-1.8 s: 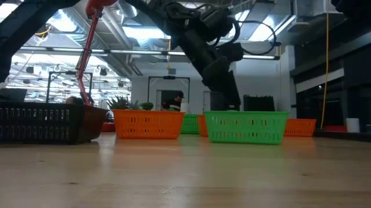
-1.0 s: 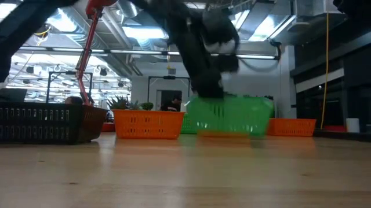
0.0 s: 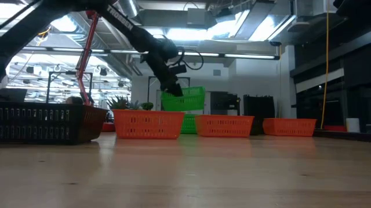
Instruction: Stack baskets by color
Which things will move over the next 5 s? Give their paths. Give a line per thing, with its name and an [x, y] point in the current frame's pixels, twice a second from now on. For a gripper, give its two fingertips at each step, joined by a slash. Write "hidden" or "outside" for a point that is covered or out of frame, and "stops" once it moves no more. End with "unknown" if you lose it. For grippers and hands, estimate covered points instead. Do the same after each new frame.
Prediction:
green plastic basket: [183, 99] [183, 103] [184, 108] [184, 110] [184, 115] [184, 121] stops
robot's left gripper: [185, 101]/[185, 101] [184, 105]/[184, 106] [186, 104]/[186, 105] [190, 83]/[190, 84] [191, 102]/[192, 104] [185, 86]/[186, 88] [173, 90]/[173, 90] [188, 124]/[188, 124] [194, 115]/[194, 115] [153, 75]/[153, 74] [113, 59]/[112, 58]
robot's right gripper: outside/[350, 9] outside/[350, 9] outside/[354, 9] outside/[355, 9] outside/[358, 9] outside/[358, 9] [364, 8]/[352, 17] outside/[359, 17] outside/[360, 17] [306, 41]/[304, 45] [247, 74]/[246, 74]

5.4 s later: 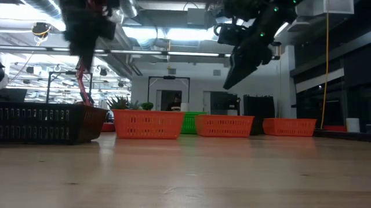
black plastic basket: [50, 123] [50, 123] [165, 126] [301, 131] [328, 132] [328, 132] [328, 132] [328, 132] [323, 132] [318, 132] [308, 113]
robot's left gripper: [93, 73]/[93, 71] [44, 90]/[43, 89] [138, 128]/[138, 128] [177, 66]/[177, 66] [107, 69]/[107, 69] [106, 57]/[106, 57] [108, 56]/[108, 56] [109, 53]/[109, 53] [109, 52]/[109, 52] [109, 52]/[109, 52] [110, 58]/[110, 58]
robot's right gripper: [226, 88]/[225, 88] [279, 64]/[276, 66] [321, 27]/[318, 32] [336, 16]/[332, 22] [345, 57]/[340, 60] [364, 94]/[349, 95] outside/[354, 75] outside/[348, 80] outside/[341, 112] outside/[339, 139] [332, 130]/[331, 130]

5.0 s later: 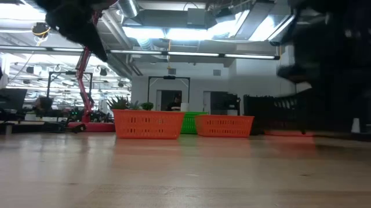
black plastic basket: [308, 113] [262, 80] [243, 78] [243, 97] [242, 116] [242, 124] stops
orange plastic basket: [224, 125] [224, 125] [224, 125] [224, 125] [224, 125] [224, 125] [224, 125] [224, 125] [224, 125] [224, 125] [234, 120]
robot's left gripper: [110, 58]/[110, 58] [109, 71]/[109, 71] [111, 83]/[111, 83] [110, 86]/[110, 86] stops
robot's right gripper: [332, 130]/[331, 130] [253, 69]/[253, 69] [239, 81]/[239, 81] [237, 111]/[237, 111] [239, 113]/[238, 112] [240, 106]/[239, 104] [247, 90]/[245, 94] [255, 85]/[251, 90] [222, 86]/[219, 88] [223, 107]/[221, 107] [228, 130]/[228, 129]

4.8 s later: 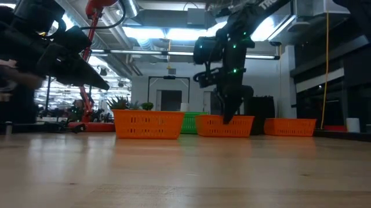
orange plastic basket: [224, 125] [255, 110] [271, 99] [285, 89] [290, 95] [287, 105] [290, 117] [290, 125] stops
orange plastic basket: [148, 124] [148, 124] [148, 124] [148, 124] [148, 124] [148, 124] [148, 124] [148, 124] [148, 124] [168, 125] [228, 125]
robot's left gripper: [110, 86]/[110, 86] [110, 86]/[110, 86] [109, 88]/[109, 88] [109, 89]/[109, 89] [109, 89]/[109, 89] [109, 89]/[109, 89] [109, 89]/[109, 89] [109, 89]/[109, 89] [89, 113]/[89, 113] [137, 121]/[137, 121] [147, 113]/[147, 113]
robot's right gripper: [227, 123]/[225, 121] [255, 120]/[255, 120] [293, 70]/[293, 70] [286, 91]/[286, 91] [290, 101]/[290, 101] [293, 114]/[293, 114] [295, 116]/[293, 114] [296, 104]/[294, 103] [289, 95]/[288, 97] [290, 67]/[289, 69] [290, 48]/[289, 49]

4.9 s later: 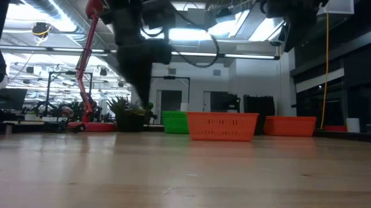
orange plastic basket: [222, 127] [244, 122] [254, 124] [264, 126] [268, 127] [268, 127] [268, 127] [268, 125] [267, 122] [267, 119] [272, 110]
robot's left gripper: [152, 106]/[152, 106] [210, 120]/[210, 120] [128, 102]/[128, 102] [75, 114]/[75, 114] [88, 102]/[88, 102] [89, 88]/[89, 88] [89, 79]/[89, 79] stops
robot's right gripper: [290, 49]/[289, 51] [290, 48]/[289, 49] [297, 49]/[296, 51] [291, 48]/[290, 50] [287, 47]/[287, 49] [287, 47]/[286, 49] [283, 67]/[283, 69] [288, 83]/[282, 89] [288, 110]/[276, 112] [274, 128]/[272, 128] [275, 70]/[275, 70]

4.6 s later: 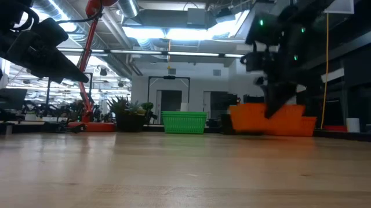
orange plastic basket: [267, 118] [273, 108] [280, 99] [284, 101] [286, 111] [288, 121] stops
robot's right gripper: [268, 120]/[267, 120] [280, 69]/[280, 69] [291, 93]/[291, 93] [288, 106]/[288, 106] [289, 107]/[285, 104] [304, 104]/[300, 101] [303, 101]/[302, 101] [277, 80]/[276, 84] [265, 67]/[266, 70] [255, 56]/[256, 59] [233, 73]/[236, 74]

